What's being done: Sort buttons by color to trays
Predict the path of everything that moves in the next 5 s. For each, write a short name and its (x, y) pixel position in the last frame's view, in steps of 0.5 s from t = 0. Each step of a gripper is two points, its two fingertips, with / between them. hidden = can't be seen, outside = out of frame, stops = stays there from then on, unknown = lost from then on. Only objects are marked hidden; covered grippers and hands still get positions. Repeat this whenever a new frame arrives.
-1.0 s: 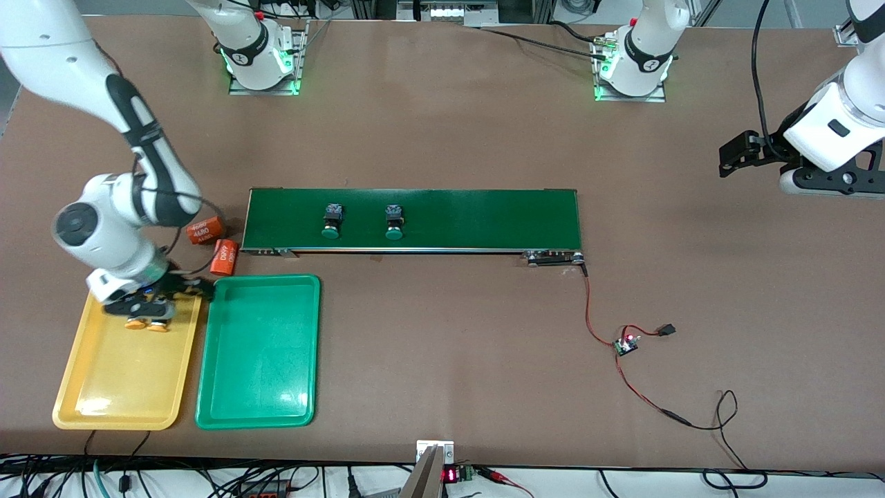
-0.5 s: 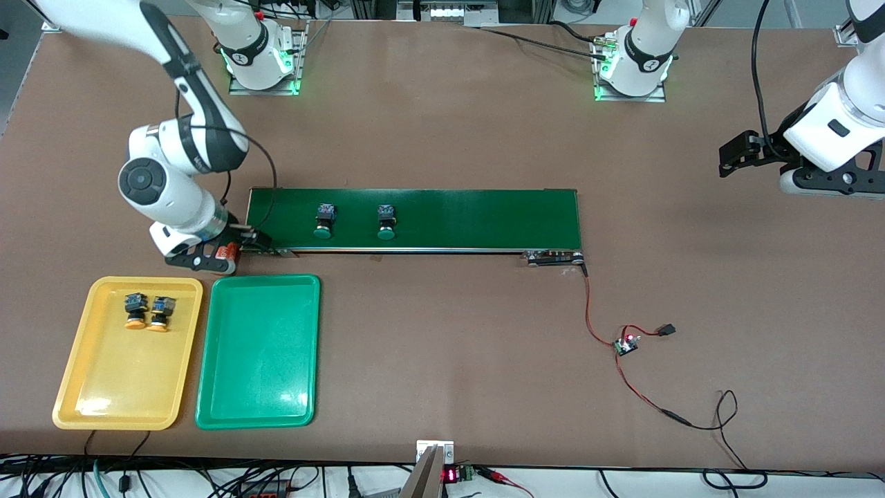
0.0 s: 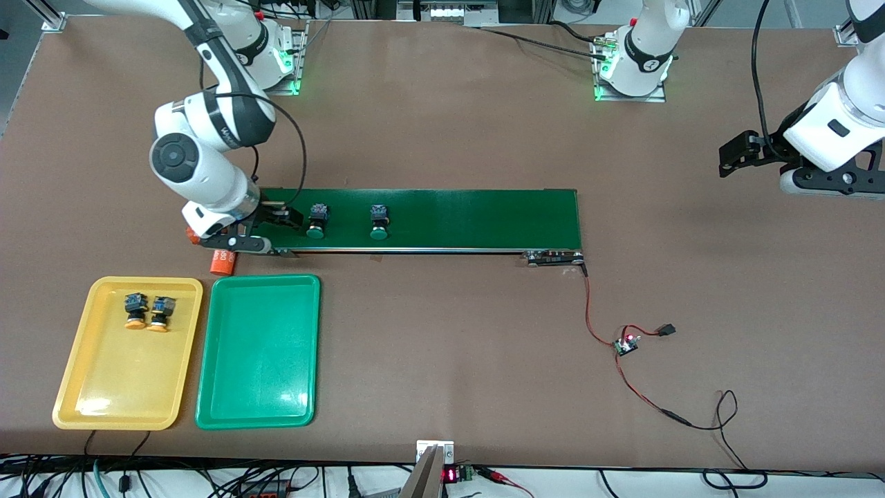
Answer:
green push button: (317, 221) (309, 221) (306, 222) (275, 250) (224, 303) (236, 311) (241, 316) stops
green push button: (379, 221) (371, 221) (364, 221) (355, 221) (347, 221) (339, 221) (333, 221) (324, 221) (316, 221) (308, 225) (300, 228)
robot's right gripper: (257, 225)/(295, 227) (281, 217)/(317, 220) (299, 220)/(317, 222) (263, 254)/(280, 254) (220, 306)/(237, 305) (225, 313)/(246, 312) (209, 292)/(246, 293) (263, 231)/(300, 233) (291, 213)/(328, 215) (298, 215)/(328, 216) (296, 223)/(311, 223)

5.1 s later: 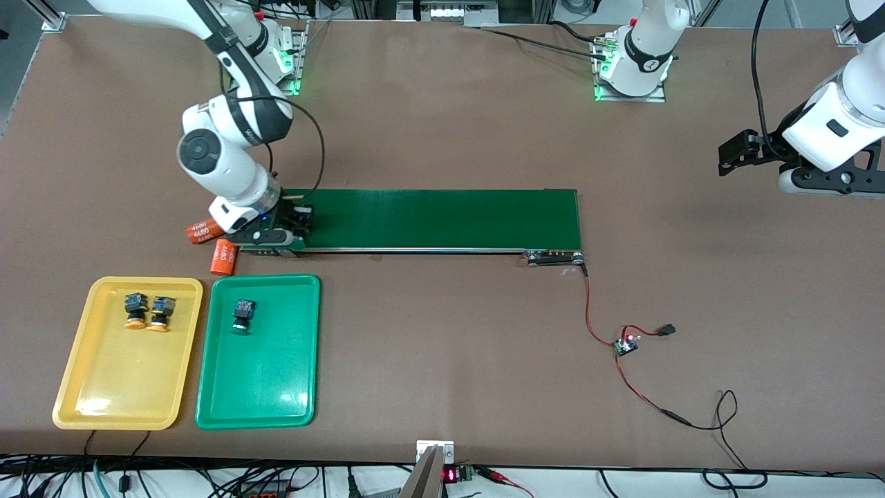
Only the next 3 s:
green push button: (299, 228) (251, 290) (261, 314) (261, 319) (261, 324) stops
robot's right gripper: (293, 226)/(308, 226) (247, 290)/(264, 289) (257, 317)/(272, 316) (245, 323)/(273, 321) (176, 299)/(217, 300) (120, 212)/(170, 216) (111, 173)/(163, 178)

